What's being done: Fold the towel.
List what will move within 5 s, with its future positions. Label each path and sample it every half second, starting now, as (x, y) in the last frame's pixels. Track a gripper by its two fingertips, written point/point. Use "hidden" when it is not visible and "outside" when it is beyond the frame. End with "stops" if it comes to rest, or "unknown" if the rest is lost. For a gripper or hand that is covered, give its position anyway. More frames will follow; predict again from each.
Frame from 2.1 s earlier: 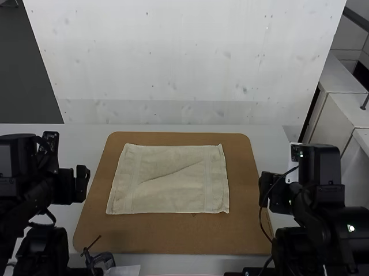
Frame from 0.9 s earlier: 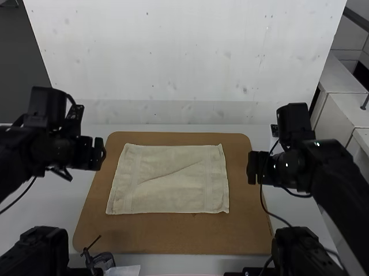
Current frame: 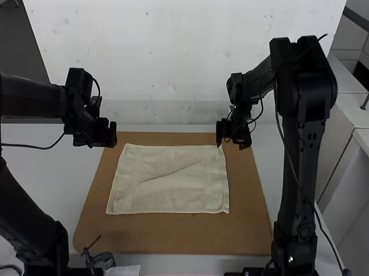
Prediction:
beige towel: (170, 179) (170, 179) (170, 179) (171, 178) (173, 176) (174, 174) (179, 164) (179, 174) (178, 181) stops
left gripper: (115, 143)/(101, 143) (117, 144)/(104, 144) (125, 145)/(112, 143) (127, 142)/(117, 141) (129, 140)/(123, 139) (130, 137)/(128, 136) (127, 139)/(124, 138) (127, 160)/(124, 160) (121, 169)/(118, 168) (123, 175)/(121, 175) (126, 168)/(123, 168)
right gripper: (219, 147)/(240, 150) (213, 151)/(228, 152) (217, 150)/(220, 151) (219, 149)/(222, 149) (221, 147)/(224, 148) (223, 146)/(225, 146) (222, 123)/(226, 123) (228, 147)/(232, 147) (235, 166)/(238, 166) (234, 170)/(237, 170) (229, 170)/(232, 170)

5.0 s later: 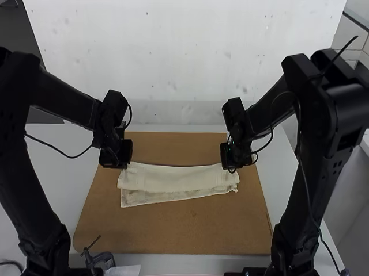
beige towel: (178, 182) (178, 183) (179, 185) (179, 185) (178, 185) (183, 185) (204, 181) (208, 180) (197, 181) (193, 181) (190, 180)
left gripper: (126, 168)/(123, 168) (126, 174)/(123, 174) (126, 180)/(123, 179) (128, 169)/(117, 169) (127, 159)/(111, 159) (125, 159)/(109, 159) (124, 160)/(108, 160) (121, 162)/(105, 162) (110, 164)/(95, 166) (108, 164)/(93, 166) (107, 166)/(92, 167)
right gripper: (229, 170)/(232, 170) (228, 171)/(232, 171) (228, 173)/(232, 173) (226, 170)/(241, 174) (227, 174)/(242, 178) (235, 181)/(239, 182) (254, 172)/(258, 174) (244, 166)/(249, 167) (195, 171)/(199, 170) (179, 176)/(183, 175) (169, 175)/(173, 173)

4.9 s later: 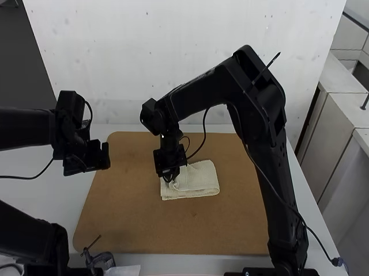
left gripper: (107, 165)/(92, 166) (106, 168)/(91, 169) (107, 167)/(92, 169) (108, 168)/(93, 169) (108, 168)/(93, 170) (108, 168)/(93, 170) (108, 168)/(93, 170) (107, 172)/(92, 173) (106, 166)/(91, 167) (99, 150)/(83, 152) (92, 135)/(75, 137)
right gripper: (169, 181)/(173, 179) (169, 159)/(173, 158) (168, 171)/(172, 169) (165, 170)/(172, 168) (162, 170)/(171, 169) (161, 175)/(168, 175) (160, 181)/(164, 182) (156, 180)/(162, 181) (167, 135)/(194, 139) (201, 144)/(223, 148) (234, 154)/(252, 158)

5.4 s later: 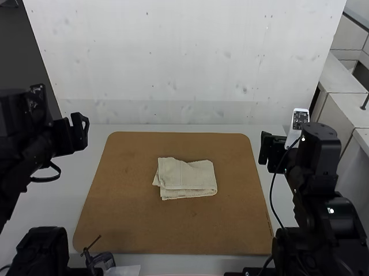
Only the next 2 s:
left gripper: (86, 122)/(69, 124) (78, 122)/(60, 126) (84, 135)/(65, 140) (83, 157)/(68, 160) (81, 170)/(69, 172)
right gripper: (261, 161)/(275, 166) (261, 165)/(275, 170) (261, 167)/(275, 172) (263, 176)/(275, 179) (264, 182)/(276, 184)

